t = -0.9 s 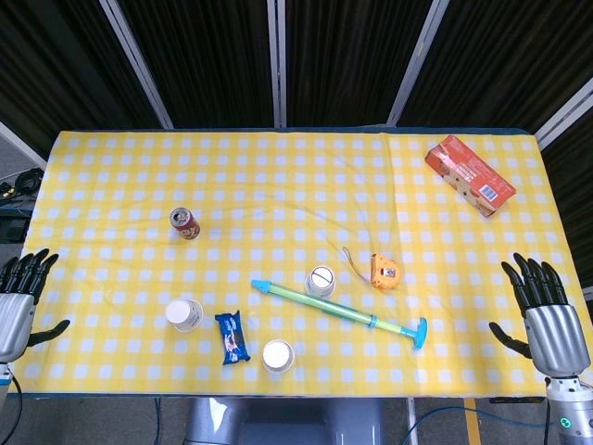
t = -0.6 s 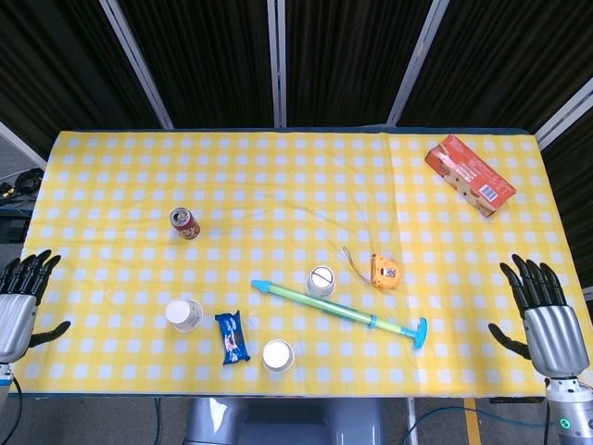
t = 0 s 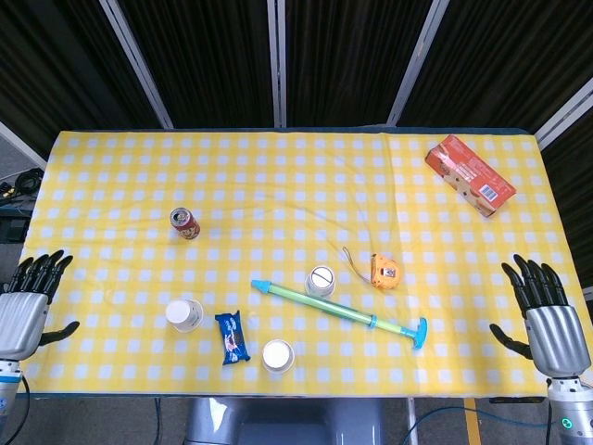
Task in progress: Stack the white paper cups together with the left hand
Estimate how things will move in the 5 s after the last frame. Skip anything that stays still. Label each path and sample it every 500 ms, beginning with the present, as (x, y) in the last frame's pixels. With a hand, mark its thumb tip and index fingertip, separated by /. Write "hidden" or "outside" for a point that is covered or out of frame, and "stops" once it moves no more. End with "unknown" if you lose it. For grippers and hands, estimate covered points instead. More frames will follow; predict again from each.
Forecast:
white paper cup: (184, 314) (184, 314) (184, 314) (186, 312) (197, 307) (235, 311) (260, 324) (256, 337) (250, 352) (248, 363) (249, 361)
white paper cup: (278, 356) (278, 356) (278, 356) (278, 356) (278, 356) (278, 356) (278, 357) (279, 360) (281, 364) stops
left robot hand: (79, 323)/(72, 257) (118, 321)/(128, 272) (158, 331)/(178, 286) (171, 323)/(187, 291) (188, 316)/(202, 290) (221, 322)/(240, 295) (247, 333)/(268, 309) (246, 345)/(265, 322) (240, 358)/(261, 337) (238, 369)/(259, 349) (233, 376)/(265, 344)

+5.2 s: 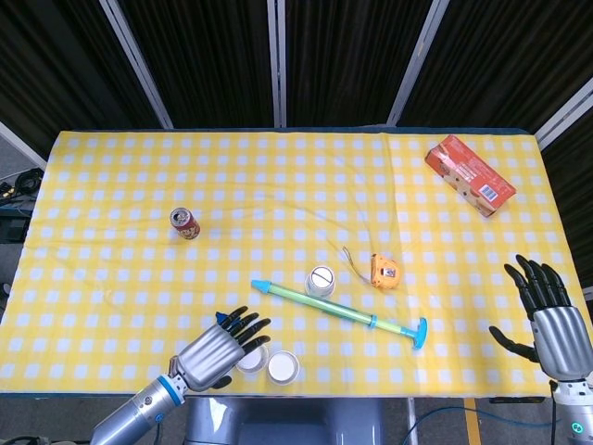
white paper cup with black line: (321, 282) (321, 282) (321, 282) (321, 282) (321, 282) (317, 282) (294, 293) (256, 329) (248, 360) (255, 360) (265, 358)
left robot hand: (232, 378)/(271, 338) (231, 344)/(265, 299) (250, 299)/(282, 251) (283, 286)/(317, 242) (306, 291)/(336, 258) (303, 290)/(328, 265) (277, 299)/(300, 277) (237, 335)/(262, 313) (229, 365)/(256, 345) (237, 366)/(264, 346) (247, 365)/(275, 343)
right robot hand: (489, 327)/(505, 264) (493, 326)/(509, 263) (504, 320)/(525, 257) (517, 313)/(541, 250) (523, 309)/(550, 246) (522, 310)/(549, 248) (514, 315)/(538, 253) (506, 323)/(528, 260) (506, 329)/(530, 266) (508, 331)/(535, 267) (508, 333)/(535, 269)

